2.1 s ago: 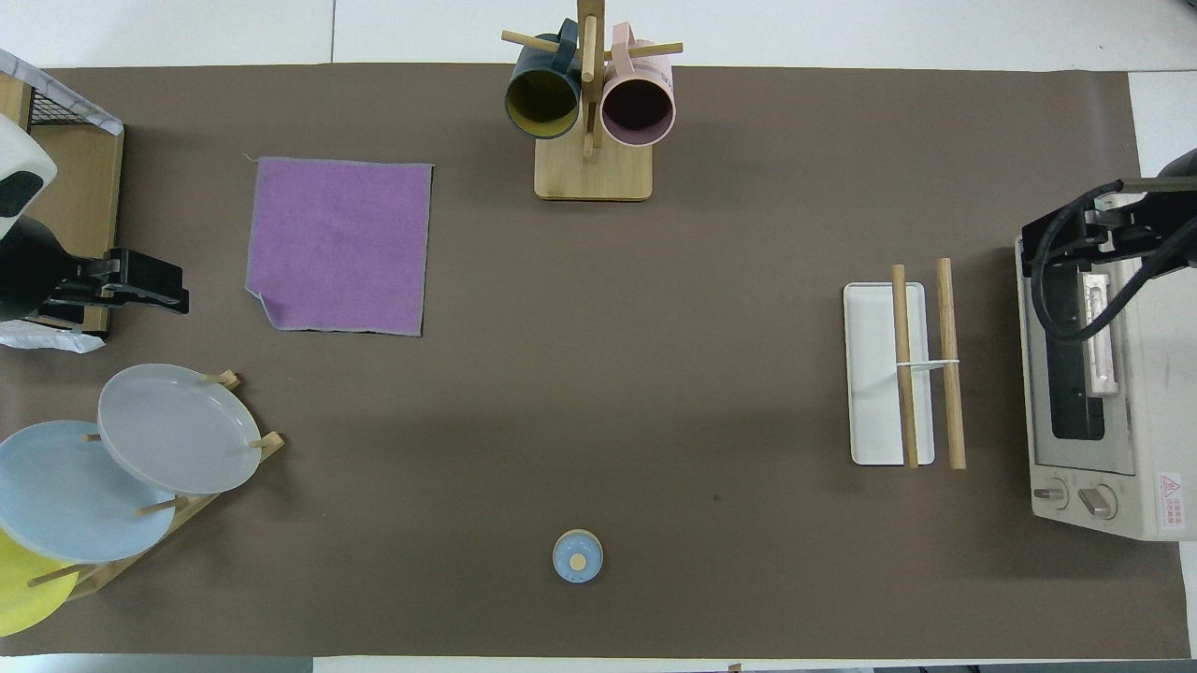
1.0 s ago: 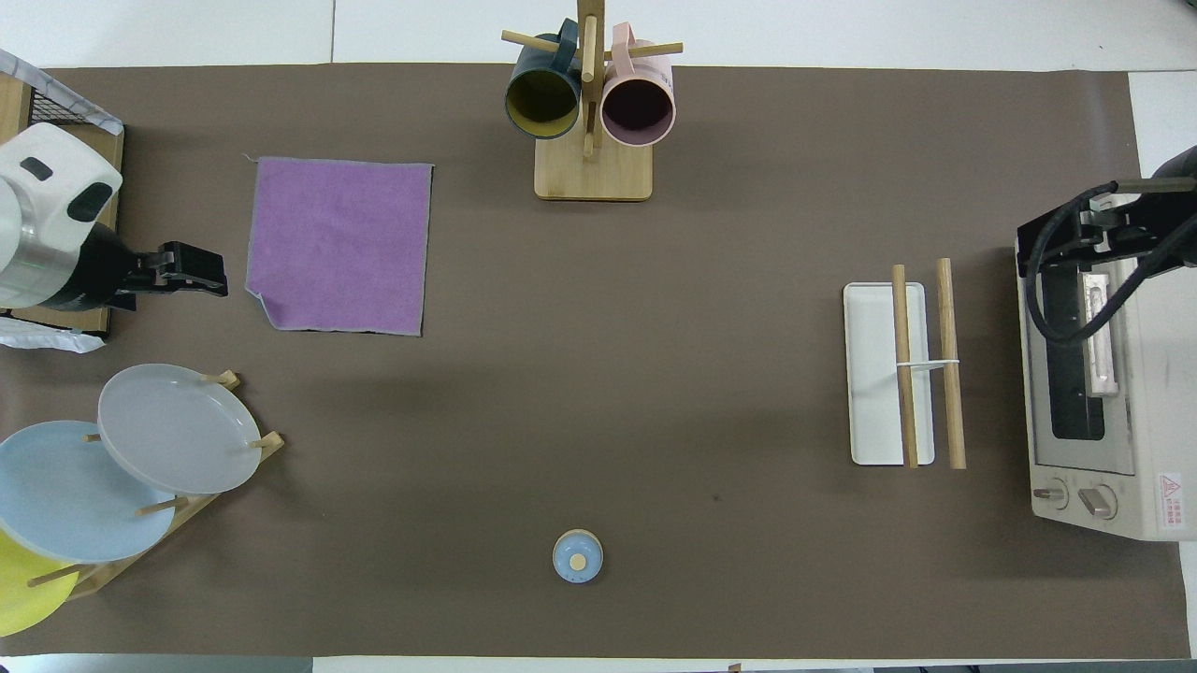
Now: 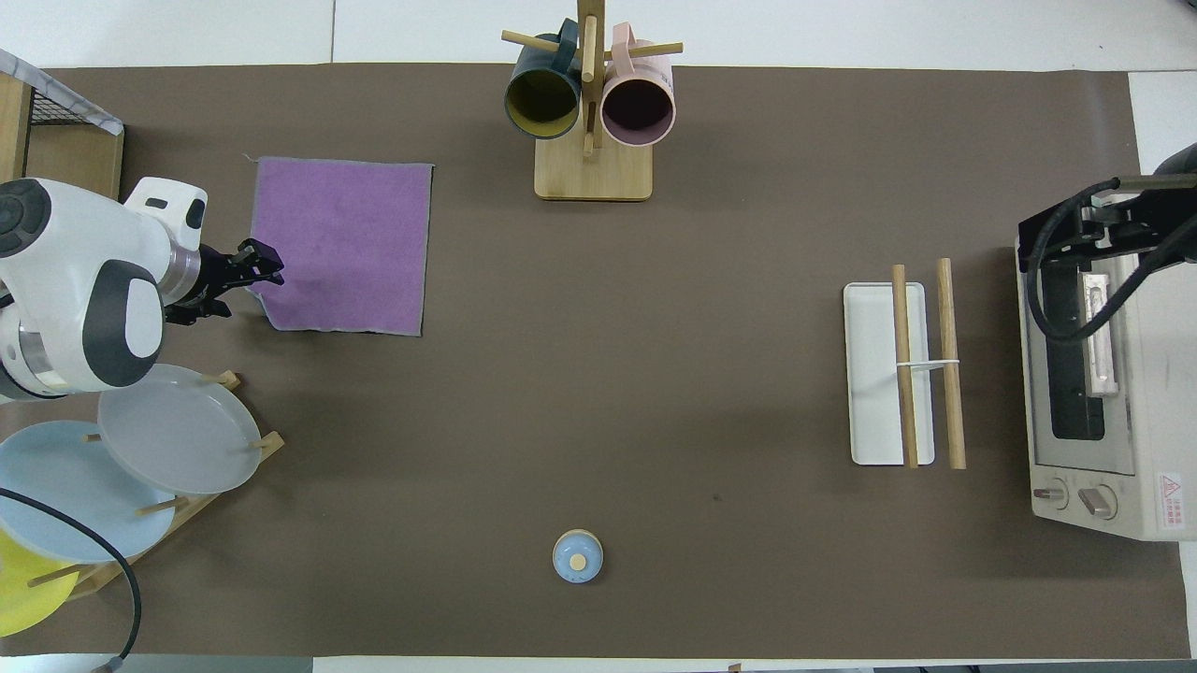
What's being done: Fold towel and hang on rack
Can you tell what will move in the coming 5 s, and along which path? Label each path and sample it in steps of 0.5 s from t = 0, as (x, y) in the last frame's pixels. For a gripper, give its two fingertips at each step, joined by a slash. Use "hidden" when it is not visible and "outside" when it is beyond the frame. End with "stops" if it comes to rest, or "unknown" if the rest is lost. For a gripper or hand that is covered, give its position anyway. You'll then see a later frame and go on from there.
purple and grey towel: (340, 245) (340, 245) (340, 245) (340, 245) (339, 249) (397, 262) (410, 271) stops
robot's left gripper: (274, 276)/(225, 306) (271, 290)/(238, 311) (260, 309)/(256, 311) (255, 308)/(254, 309) (272, 284)/(271, 284) (412, 313)/(410, 313) (451, 333)/(431, 330) (431, 309)/(366, 314) (405, 292)/(348, 313) (410, 296)/(359, 321) (415, 297)/(371, 321)
robot's right gripper: (1141, 259)/(1028, 259) (1141, 247)/(1028, 246) (1140, 247)/(1027, 247) (1144, 248)/(1031, 246) (1144, 248)/(1031, 247) (1145, 248)/(1032, 247) (1145, 248)/(1032, 247) (1145, 248)/(1032, 247) (1146, 249)/(1032, 247) (1159, 257)/(1045, 254) (1091, 275)/(991, 271)

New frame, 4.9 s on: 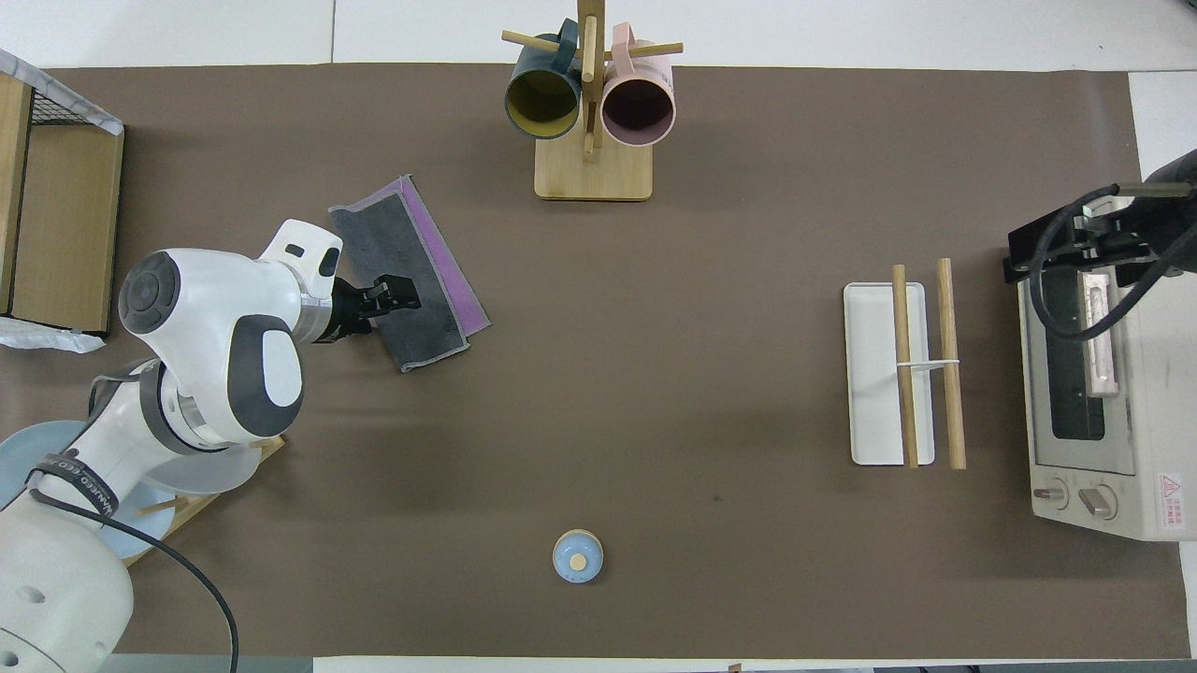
purple and grey towel: (410, 273) (410, 273) (410, 273) (408, 270) (413, 263) (443, 267) (476, 269) (521, 276) (540, 282) stops
robot's left gripper: (412, 298)/(367, 321) (411, 301)/(381, 317) (400, 309)/(398, 310) (401, 310)/(399, 311) (390, 266)/(388, 268) (432, 244)/(431, 248) (466, 236)/(467, 240) (514, 244)/(515, 248) (535, 252)/(537, 255) stops
robot's right gripper: (1118, 273)/(1012, 270) (1017, 288)/(930, 272) (951, 310)/(875, 273) (894, 323)/(840, 255) (807, 326)/(774, 236) (710, 328)/(698, 229) (643, 335)/(643, 241) (601, 324)/(602, 236) (572, 308)/(574, 218) (568, 293)/(570, 208) (563, 267)/(560, 237)

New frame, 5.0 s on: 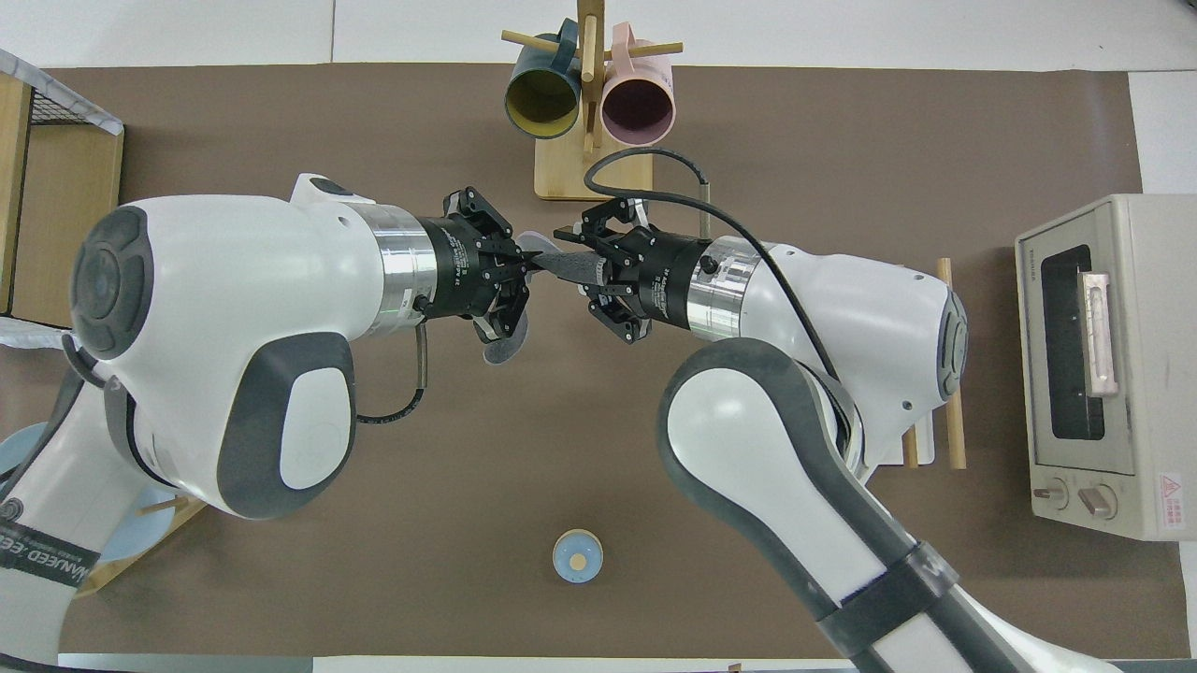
purple and grey towel: (541, 284) (541, 282) (600, 281) (781, 333) (888, 365) (940, 371) (966, 365) (955, 365) (944, 369) (917, 375) (913, 376)
robot's left gripper: (534, 256)/(534, 260) (533, 257)/(534, 261) (501, 223)/(512, 291) (356, 201)/(339, 285) (257, 205)/(210, 269) (191, 257)/(104, 286) (156, 301)/(56, 312) (160, 317)/(60, 326) (169, 313)/(70, 321) stops
robot's right gripper: (563, 269)/(560, 234) (562, 252)/(561, 250) (587, 275)/(586, 273) (785, 326)/(784, 325) (920, 372)/(919, 371) (993, 374)/(992, 374) (1031, 362)/(1030, 362) (1013, 360)/(1011, 360) (1044, 355)/(987, 363) (1087, 341)/(1006, 357) (1115, 332)/(1023, 358)

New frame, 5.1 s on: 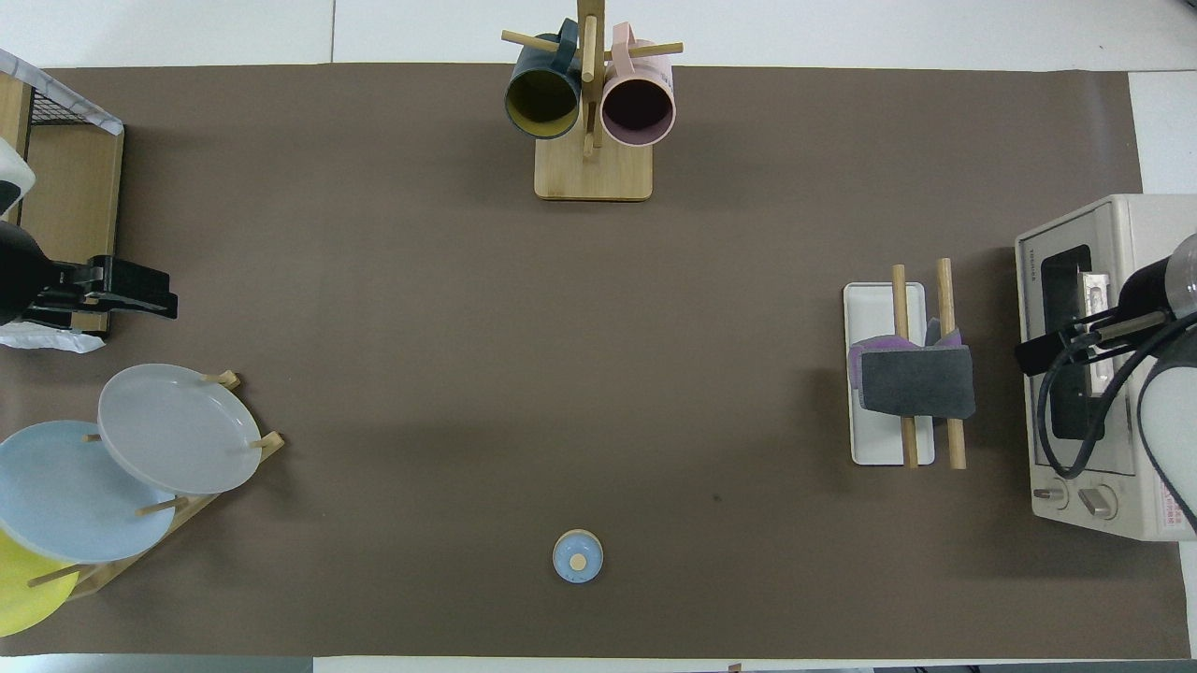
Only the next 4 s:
robot's right gripper: (1120, 330)/(1026, 358) (1130, 312)/(1032, 338) (1136, 307)/(1035, 329) (1160, 303)/(1051, 315) (1140, 301)/(1033, 313) (1141, 301)/(1034, 313) (1152, 295)/(1042, 304) stops

